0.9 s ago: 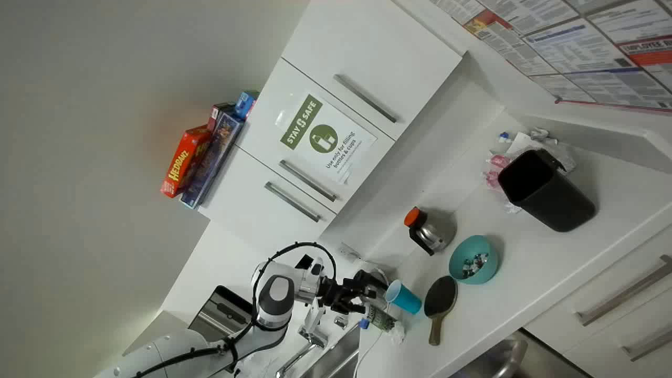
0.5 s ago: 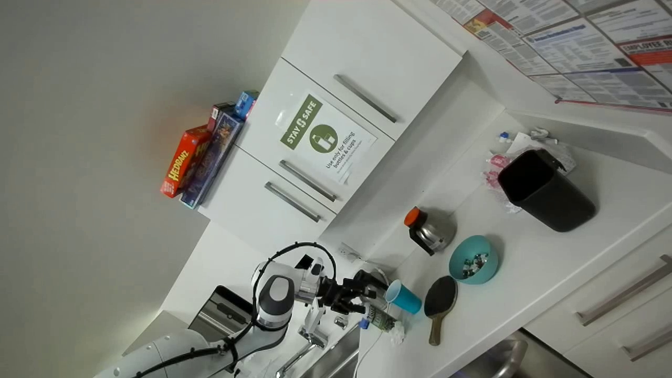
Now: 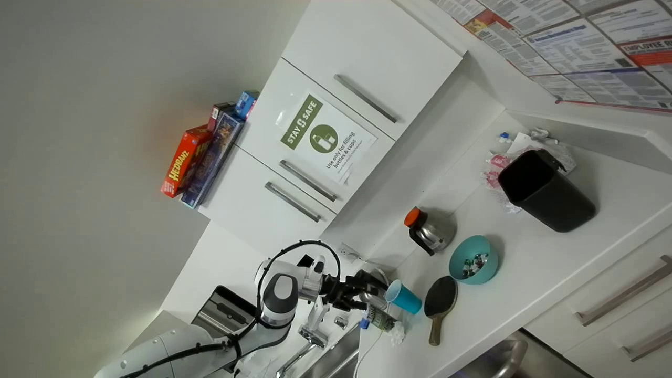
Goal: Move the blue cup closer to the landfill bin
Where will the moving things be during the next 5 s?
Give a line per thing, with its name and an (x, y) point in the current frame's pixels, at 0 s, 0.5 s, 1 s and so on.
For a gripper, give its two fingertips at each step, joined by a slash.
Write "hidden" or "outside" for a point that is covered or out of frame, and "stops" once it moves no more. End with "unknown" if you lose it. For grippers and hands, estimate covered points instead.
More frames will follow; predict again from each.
blue plastic cup: (403, 297) (403, 297) (403, 297) (403, 297) (403, 297) (403, 297) (402, 298) (398, 293) (397, 287) (410, 286) (424, 283)
gripper: (376, 292)/(366, 306) (395, 280)/(381, 292) (398, 281)/(384, 293) (395, 282)/(381, 292) (401, 281)/(386, 288) (407, 284)/(395, 288) (404, 283)/(401, 284) (398, 282)/(397, 282) (394, 274)/(393, 275) (403, 274)/(402, 274) (428, 271)/(427, 271)

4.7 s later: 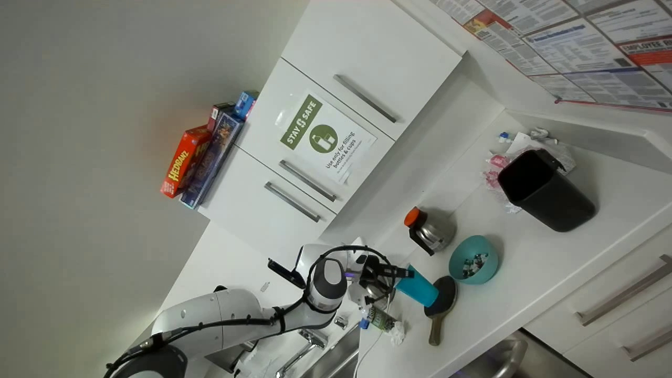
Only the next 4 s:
blue plastic cup: (417, 286) (430, 280) (443, 275) (462, 256) (489, 241) (503, 241) (515, 242) stops
gripper: (412, 274)/(411, 273) (437, 268)/(436, 267) (437, 265)/(436, 265) (455, 247)/(454, 247) (483, 235)/(482, 234) (503, 237)/(502, 235) (512, 240)/(511, 239) (512, 245)/(505, 236) (492, 233)/(474, 214)

